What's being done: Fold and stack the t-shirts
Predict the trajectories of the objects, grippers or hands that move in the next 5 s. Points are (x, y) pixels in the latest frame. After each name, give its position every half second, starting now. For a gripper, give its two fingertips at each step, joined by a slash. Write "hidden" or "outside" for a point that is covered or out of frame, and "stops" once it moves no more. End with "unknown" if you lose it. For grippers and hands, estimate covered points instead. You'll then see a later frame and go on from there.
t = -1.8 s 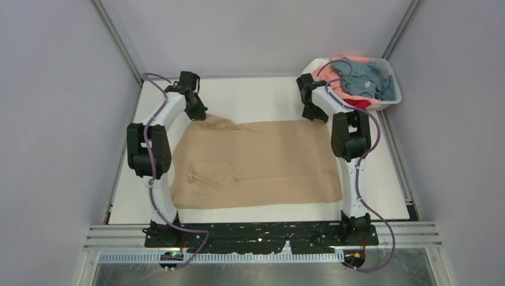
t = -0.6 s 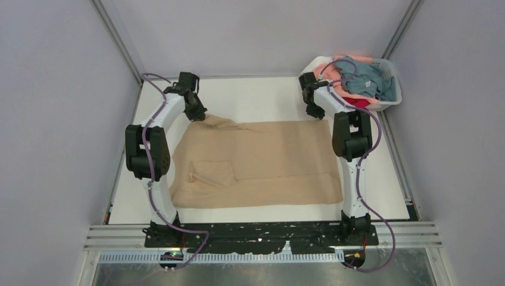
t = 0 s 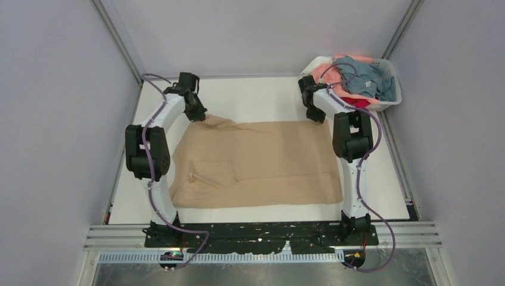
tan t-shirt: (256, 164) (256, 164) (256, 165) (256, 169) (256, 173) (256, 176) (256, 177) (256, 177) (256, 177) (263, 168) (265, 152)
robot's left gripper: (203, 119)/(203, 119) (203, 118)/(203, 117) (202, 120)/(203, 120) (199, 139)/(199, 139) (195, 147)/(196, 147) (192, 166)/(193, 166) (192, 179)/(192, 178) (179, 197)/(194, 186) (202, 179)/(220, 167) (217, 167)/(233, 153) (227, 125)/(243, 113)
robot's right gripper: (317, 121)/(322, 122) (319, 125)/(321, 125) (320, 124)/(321, 124) (320, 127)/(321, 127) (328, 134)/(328, 134) (328, 139)/(329, 139) (328, 147)/(329, 147) (324, 164)/(342, 167) (296, 149)/(317, 154) (287, 152)/(306, 156) (282, 156)/(300, 160)

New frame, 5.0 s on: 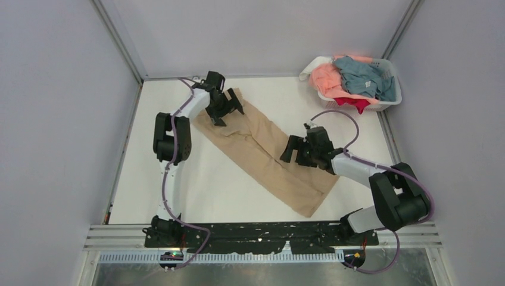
tan t-shirt: (265, 152) (253, 163) (245, 159) (244, 152) (244, 152) (244, 152) (244, 152) (245, 155) (246, 145) (246, 134) (246, 132)
robot's left gripper: (227, 124)/(243, 113) (232, 118)/(248, 108) (236, 107)/(248, 94) (229, 90)/(241, 76) (203, 165)/(224, 159) (206, 216)/(222, 211) (221, 219)/(222, 219) (224, 221)/(224, 221) (226, 183)/(227, 183) (224, 147)/(225, 147) (225, 142)/(226, 142)
robot's right gripper: (280, 158)/(298, 162) (249, 193)/(264, 189) (232, 185)/(248, 187) (241, 163)/(259, 162) (267, 189)/(286, 181) (270, 218)/(284, 206) (269, 216)/(273, 213) (274, 222)/(275, 222) (270, 181)/(271, 180) (266, 142)/(267, 142) (268, 135)/(269, 135)

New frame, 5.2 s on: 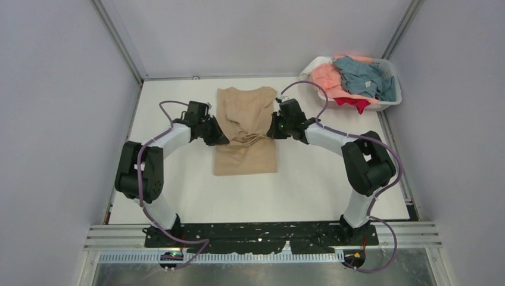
tan t-shirt: (246, 132) (246, 132) (246, 132) (246, 132) (246, 133) (247, 144) (251, 161) (251, 158) stops
robot's left gripper: (227, 141)/(228, 141) (214, 138)/(230, 127) (208, 175)/(225, 164) (217, 173)/(220, 171) (220, 172)/(220, 172) (213, 177)/(213, 177) (204, 175)/(204, 175) (214, 148)/(215, 148) (225, 130)/(225, 129) (225, 130)/(228, 128) (218, 134)/(235, 126)
robot's right gripper: (269, 134)/(270, 134) (263, 129)/(281, 129) (265, 159)/(284, 160) (269, 167)/(281, 169) (273, 169)/(274, 169) (269, 180)/(270, 180) (275, 190)/(276, 189) (284, 161)/(285, 160) (289, 140)/(290, 140) (285, 134)/(287, 134) (277, 126)/(293, 129)

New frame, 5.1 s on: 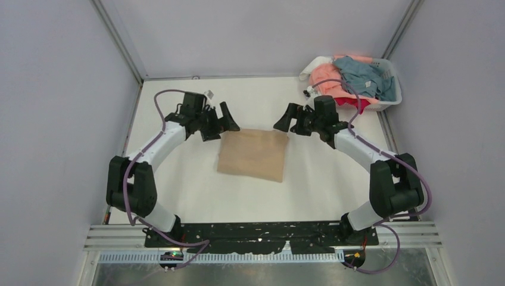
tan t-shirt: (253, 155) (252, 154) (251, 153) (250, 153) (250, 153) (250, 153) (249, 151) (227, 131) (189, 108) (173, 106) (172, 107)
robot's left gripper: (222, 137)/(239, 129) (229, 170)/(246, 164) (225, 165)/(243, 160) (233, 130)/(250, 123) (227, 135)/(244, 126) (210, 147)/(229, 140) (227, 154)/(228, 154) (204, 123)/(205, 123) (160, 98)/(161, 97) (142, 100)/(158, 97) (147, 100)/(168, 91)
robot's right gripper: (274, 127)/(289, 130) (262, 134)/(276, 139) (264, 129)/(279, 132) (258, 173)/(270, 169) (262, 177)/(276, 173) (273, 163)/(289, 158) (276, 163)/(293, 160) (281, 164)/(299, 160) (288, 161)/(308, 156) (289, 161)/(309, 157) (294, 156)/(314, 156)

